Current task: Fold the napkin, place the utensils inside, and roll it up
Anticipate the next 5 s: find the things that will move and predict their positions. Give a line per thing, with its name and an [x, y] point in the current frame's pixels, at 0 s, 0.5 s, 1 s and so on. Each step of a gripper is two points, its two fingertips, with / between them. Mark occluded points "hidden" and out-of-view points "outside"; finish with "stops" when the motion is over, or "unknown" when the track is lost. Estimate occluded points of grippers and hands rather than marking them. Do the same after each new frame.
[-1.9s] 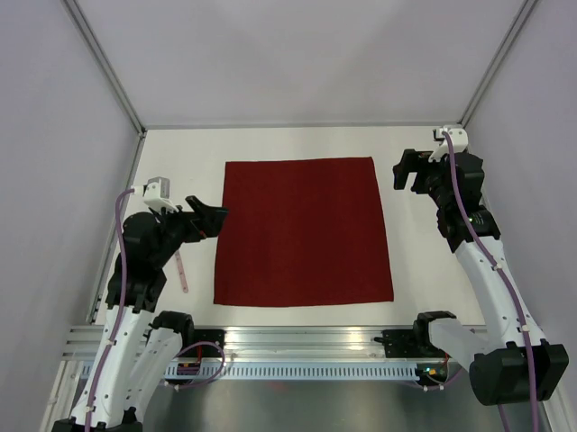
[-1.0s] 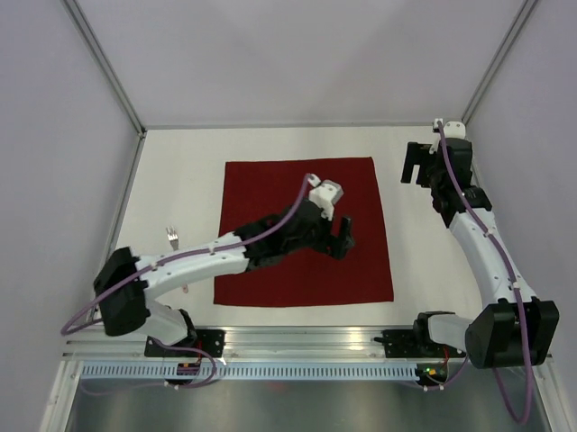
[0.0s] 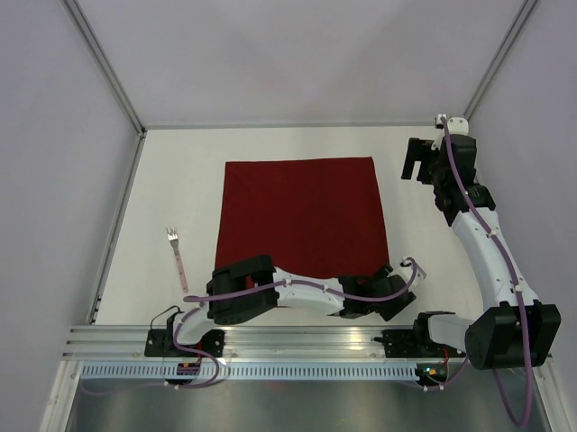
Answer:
dark red napkin: [302, 232] [305, 234] [308, 237] [308, 237] [299, 231] [290, 225] [285, 221] [282, 219] [280, 217] stops
robot's left gripper: [384, 289]/[396, 305] [391, 292]/[397, 299] [392, 297]/[392, 297] [394, 273]/[394, 273] [335, 218]/[335, 218] [305, 199]/[305, 199] [283, 183]/[283, 183] [268, 175]/[268, 175] [260, 169]/[260, 169] [256, 163]/[256, 163] [253, 162]/[253, 162]
robot's right gripper: [409, 162]/[442, 164] [408, 165]/[441, 167] [408, 165]/[441, 167] [408, 167]/[441, 169] [407, 167]/[439, 169] [397, 172]/[429, 172] [391, 177]/[422, 175] [389, 178]/[420, 176] stops

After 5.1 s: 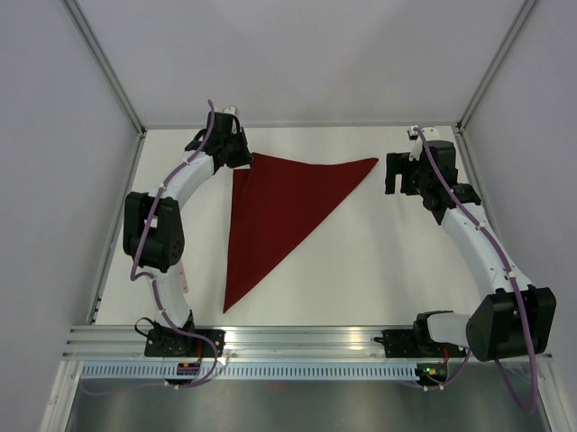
fork with pink handle: [179, 260] [179, 260] [179, 260] [179, 260] [179, 260] [180, 258] [182, 248] [184, 213] [252, 182] [296, 207] [306, 218]
robot's left gripper: [253, 160]/[253, 160] [252, 166]/[254, 165] [233, 171]/[251, 166] [182, 220]/[200, 205] [170, 268]/[184, 251] [177, 266]/[184, 257] [180, 246]/[181, 245] [180, 226]/[180, 226] [253, 170]/[253, 170] [303, 209]/[303, 209] [310, 219]/[310, 219]
robot's right gripper: [387, 180]/[418, 177] [387, 180]/[418, 177] [386, 180]/[417, 177] [374, 186]/[402, 182] [367, 192]/[394, 187] [366, 194]/[393, 189] [367, 193]/[394, 189] [368, 193]/[395, 189] [371, 192]/[398, 187] [381, 181]/[410, 176] [382, 180]/[412, 175]

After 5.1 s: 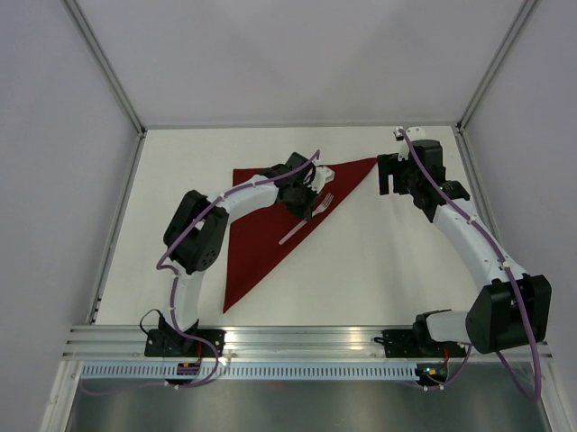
robot's left gripper: [310, 219]/[310, 219] [312, 224]/[312, 224] [311, 225]/[311, 225] [310, 224]/[310, 224] [310, 224]/[311, 225] [308, 221]/[314, 225] [312, 203]/[323, 209] [305, 181]/[319, 187] [300, 185]/[314, 191] [299, 187]/[313, 193] [298, 189]/[312, 195]
robot's right gripper: [382, 180]/[412, 175] [382, 180]/[411, 175] [382, 180]/[411, 175] [381, 181]/[411, 175] [381, 181]/[410, 175] [381, 181]/[410, 175] [375, 176]/[403, 172] [382, 169]/[401, 178] [375, 157]/[387, 169] [372, 155]/[381, 165] [369, 156]/[376, 163]

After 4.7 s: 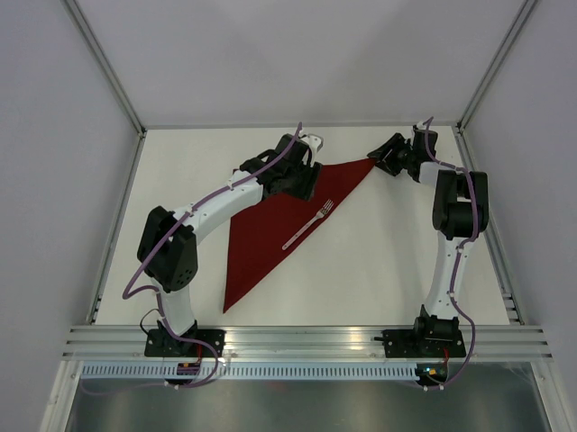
robot's left gripper: [298, 188]/[313, 194] [297, 190]/[311, 196] [297, 191]/[311, 197] [297, 191]/[311, 196] [291, 185]/[305, 189] [258, 159]/[277, 159] [254, 170]/[272, 170] [253, 175]/[272, 175] stops
robot's right gripper: [369, 155]/[377, 164] [370, 157]/[375, 163] [371, 158]/[376, 163] [367, 158]/[369, 159] [348, 143]/[350, 143] [306, 174]/[307, 173] [284, 208]/[284, 208] [287, 225]/[290, 223] [282, 234]/[292, 225] [288, 228]/[291, 225] [291, 238]/[293, 236]

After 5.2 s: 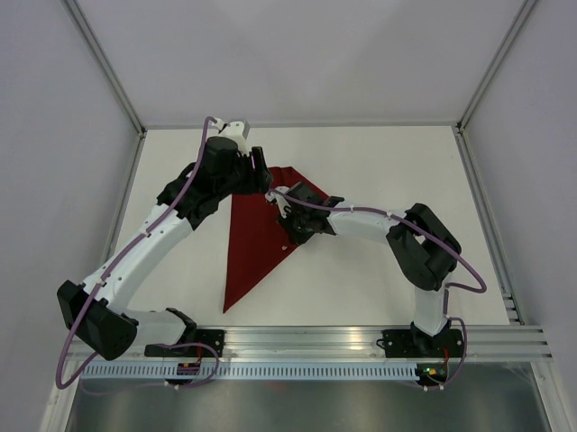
dark red napkin: [270, 220] [270, 220] [270, 220] [270, 220] [270, 220] [270, 220] [270, 220] [271, 219] [272, 217] [274, 213] [278, 208]
robot's left gripper: [252, 177]/[271, 177] [237, 148]/[259, 147] [202, 148]/[227, 146] [197, 157]/[223, 155] [199, 159]/[225, 156] [199, 159]/[224, 156] [200, 162]/[225, 159] [201, 164]/[227, 161] [203, 163]/[228, 160] [205, 163]/[231, 160] [218, 160]/[243, 158]
robot's right gripper: [291, 240]/[293, 238] [285, 235]/[288, 231] [240, 295]/[241, 279] [234, 318]/[232, 299] [228, 316]/[226, 297] [226, 310]/[225, 298] [225, 305]/[225, 304] [227, 290]/[227, 290] [229, 272]/[229, 272] [243, 237]/[243, 237] [283, 203]/[283, 203]

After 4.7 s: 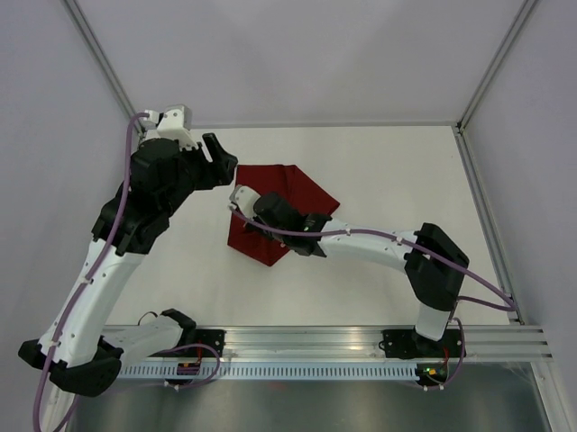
dark red napkin: [276, 212] [280, 206] [282, 203] stops
robot's left gripper: [210, 161]/[235, 158] [221, 159]/[246, 157] [230, 160]/[253, 158] [240, 174]/[262, 173] [252, 190]/[273, 190] [276, 204]/[296, 210] [311, 212]/[328, 225] [309, 217]/[322, 230] [310, 218]/[318, 227] [309, 218]/[318, 228] [299, 200]/[315, 208]
robot's right gripper: [260, 218]/[260, 218] [295, 197]/[295, 197] [320, 186]/[320, 186] [329, 188]/[329, 188] [335, 194]/[337, 193] [339, 180]/[350, 176] [358, 172]/[367, 171] [369, 173]/[374, 172] [372, 175]/[375, 174] [371, 174]/[374, 174] [338, 154]/[343, 153]

